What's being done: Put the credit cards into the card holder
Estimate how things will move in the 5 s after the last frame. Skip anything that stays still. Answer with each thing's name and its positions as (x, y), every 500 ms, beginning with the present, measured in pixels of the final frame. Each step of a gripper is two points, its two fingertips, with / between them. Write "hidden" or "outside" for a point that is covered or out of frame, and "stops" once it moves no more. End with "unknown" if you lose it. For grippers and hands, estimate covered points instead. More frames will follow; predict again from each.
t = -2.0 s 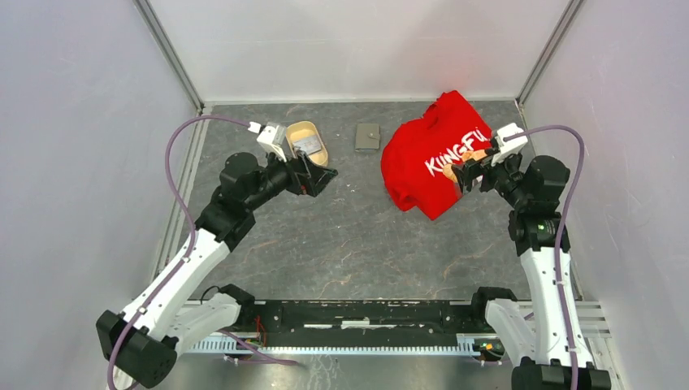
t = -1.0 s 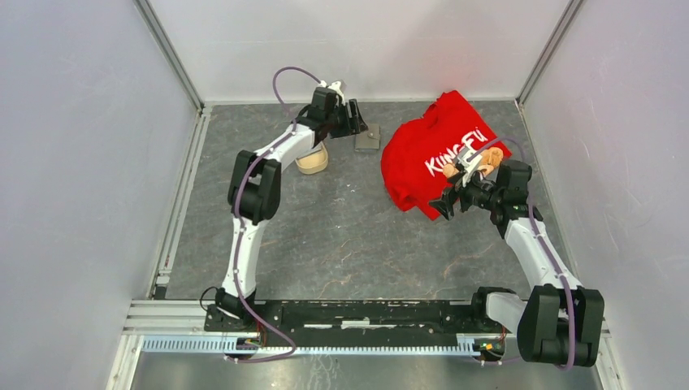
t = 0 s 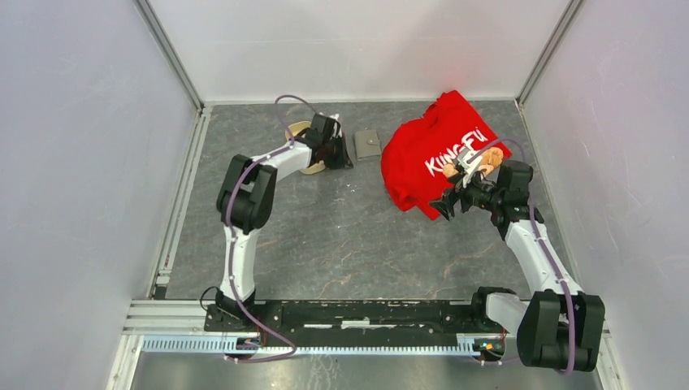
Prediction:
grey card holder: (367, 144) (367, 144) (368, 145) (370, 147) (372, 149) (373, 193) (373, 244) (374, 263) stops
robot's left gripper: (353, 167)/(353, 167) (346, 171)/(361, 168) (351, 148)/(366, 143) (354, 149)/(365, 146) (366, 153)/(366, 153) (353, 207)/(353, 207) (355, 261)/(366, 258) (352, 259)/(363, 255) (359, 262)/(363, 261) stops
robot's right gripper: (430, 201)/(447, 180) (428, 203)/(444, 180) (428, 203)/(444, 180) (428, 204)/(444, 181) (428, 204)/(444, 181) (424, 209)/(437, 184) (394, 250)/(394, 222) (384, 267)/(380, 249) (380, 269)/(378, 254) (377, 267)/(376, 251) (376, 257)/(376, 254)

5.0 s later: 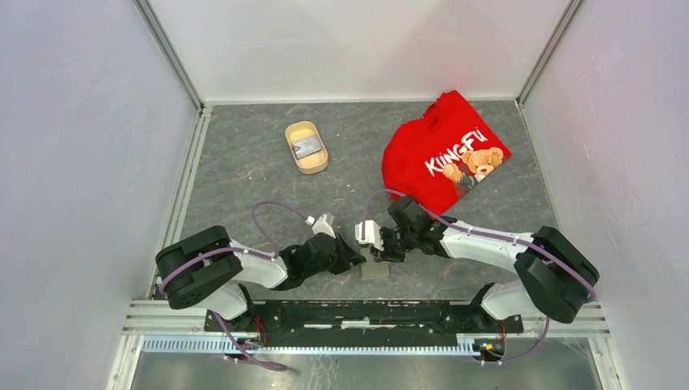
grey card holder: (374, 263) (374, 256) (381, 252) (381, 249) (379, 247) (376, 244) (371, 241) stops
robot's left gripper: (363, 260)/(364, 260) (363, 260)/(363, 260) (356, 248)/(367, 244) (364, 258)/(384, 260) (359, 255)/(377, 256) (354, 251)/(362, 250) (343, 249)/(352, 246) (332, 250)/(343, 246) (343, 230)/(355, 229) (349, 237)/(363, 235) (352, 233)/(366, 231)
robot's right gripper: (376, 257)/(376, 254) (389, 243)/(389, 243) (398, 244)/(398, 244) (388, 240)/(388, 240) (387, 240)/(387, 240) (395, 236)/(395, 236) (399, 239)/(399, 239) (399, 241)/(399, 241) (384, 218)/(384, 218) (397, 224)/(397, 224) (398, 219)/(404, 205)

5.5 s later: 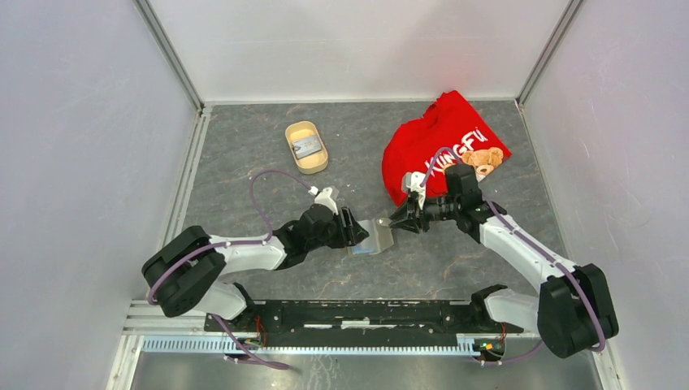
robot's left gripper: (353, 234)/(367, 233) (353, 236)/(367, 234) (363, 235)/(376, 233) (373, 234)/(384, 232) (385, 231)/(393, 228) (386, 223)/(390, 219) (377, 218)/(383, 213) (352, 228)/(366, 225) (355, 236)/(370, 235) (358, 236)/(373, 235) (371, 235)/(384, 234)
robot's right gripper: (389, 224)/(389, 218) (388, 231)/(388, 231) (392, 234)/(392, 234) (394, 230)/(394, 228) (391, 227)/(391, 225) (387, 234)/(387, 234) stops

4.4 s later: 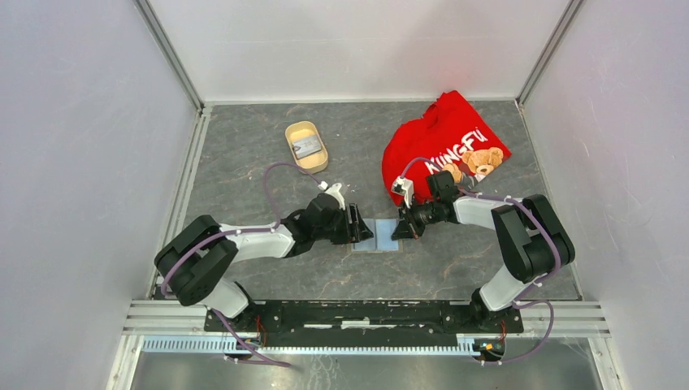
robot's left gripper: (357, 236)/(372, 235) (369, 235)/(382, 234) (384, 230)/(395, 228) (379, 222)/(390, 220) (362, 234)/(375, 233) stops

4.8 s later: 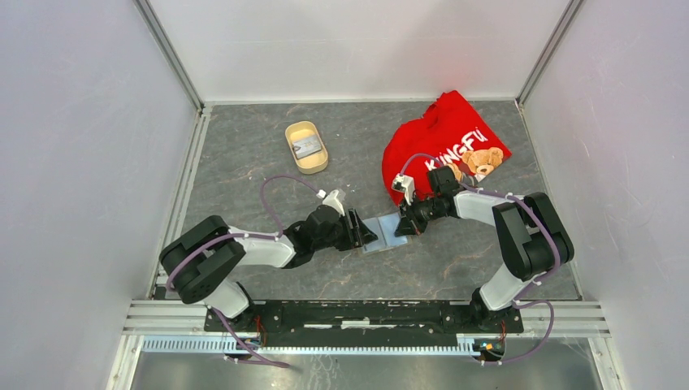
robot's left gripper: (364, 239)/(376, 236) (364, 238)/(376, 235) (365, 239)/(378, 236) (371, 237)/(383, 234) (380, 233)/(392, 231) (391, 227)/(401, 226) (392, 226)/(402, 224) (391, 224)/(402, 222) (383, 228)/(394, 226) (376, 229)/(388, 227) (346, 193)/(369, 196)
robot's right gripper: (395, 233)/(395, 233) (395, 233)/(395, 233) (395, 234)/(395, 234) (395, 234)/(395, 234) (393, 236)/(394, 235) (399, 227)/(401, 224) (402, 220)/(402, 219) (398, 231)/(398, 231) (399, 232)/(399, 232) (396, 230)/(396, 228) (404, 219)/(407, 212)

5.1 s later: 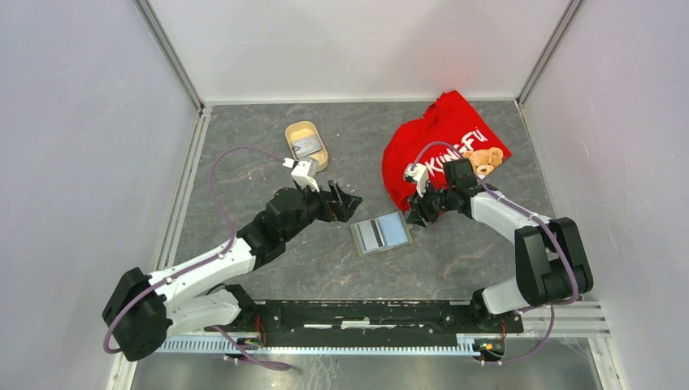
beige oval tray with cards: (307, 148) (307, 148) (307, 148) (307, 148) (307, 148) (307, 148) (307, 153) (310, 186) (313, 220) (314, 235) (314, 235)
robot's left gripper: (337, 194)/(360, 197) (331, 217)/(354, 219) (333, 219)/(355, 222) (308, 137)/(335, 137) (283, 136)/(306, 138) (285, 150)/(297, 147) (292, 151)/(292, 151) (291, 171)/(291, 171) (297, 221)/(297, 221) (293, 224)/(304, 224) (291, 191)/(317, 194)
robot's right gripper: (407, 220)/(411, 211) (409, 228)/(413, 220) (406, 233)/(411, 221) (415, 215)/(421, 200) (412, 215)/(416, 197) (412, 218)/(416, 201) (412, 221)/(416, 203) (412, 223)/(415, 205) (411, 224)/(414, 206) (411, 225)/(414, 207) (407, 234)/(405, 205)

